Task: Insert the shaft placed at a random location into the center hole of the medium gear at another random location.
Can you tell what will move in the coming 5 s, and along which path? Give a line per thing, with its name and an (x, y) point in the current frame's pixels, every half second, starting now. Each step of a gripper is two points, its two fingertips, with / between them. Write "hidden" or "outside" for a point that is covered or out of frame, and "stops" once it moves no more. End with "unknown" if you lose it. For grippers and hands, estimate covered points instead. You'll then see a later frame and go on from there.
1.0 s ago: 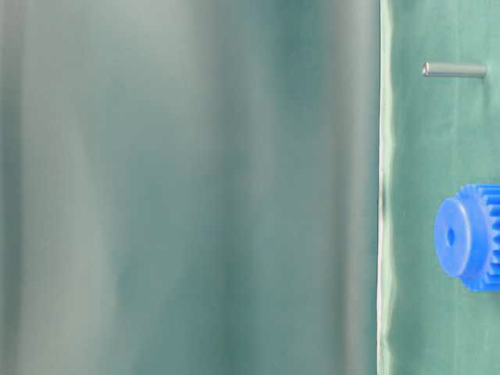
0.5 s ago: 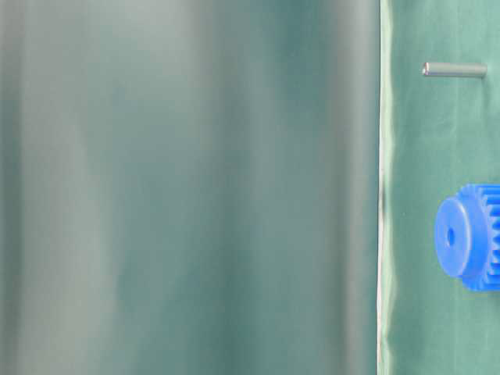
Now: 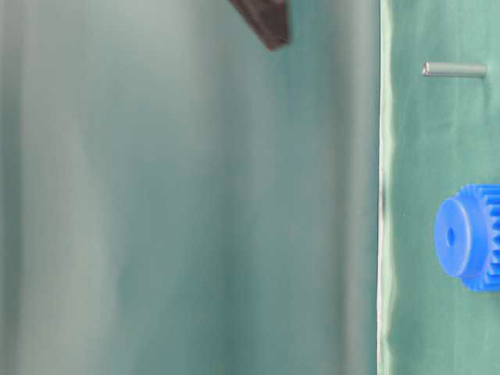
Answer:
metal shaft: (455, 70) (455, 70) (454, 70) (441, 72) (395, 78) (352, 82) (356, 162) (363, 221) (364, 230) (380, 234) (417, 236)
black robot gripper: (283, 44)/(273, 48) (401, 76)/(380, 72) (422, 78)/(409, 75) (425, 81)/(418, 80) (376, 87)/(371, 85) (335, 93)/(330, 90) (338, 174)/(334, 170) (343, 234)/(339, 228) (344, 242)/(339, 237) (359, 247)/(354, 241) (395, 250)/(390, 244)

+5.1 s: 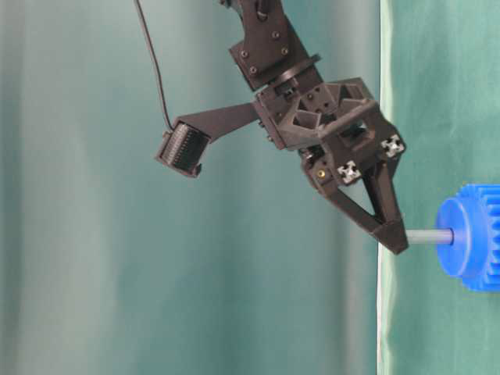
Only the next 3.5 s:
metal shaft: (423, 237) (458, 237) hidden hidden hidden (468, 238) stops
black robot gripper: (401, 251)/(396, 244) (437, 250)/(431, 243) (446, 252)/(440, 245) (456, 259)/(433, 241) (418, 262)/(388, 239) (343, 261)/(320, 241) (339, 227)/(318, 212) (345, 164)/(327, 158)

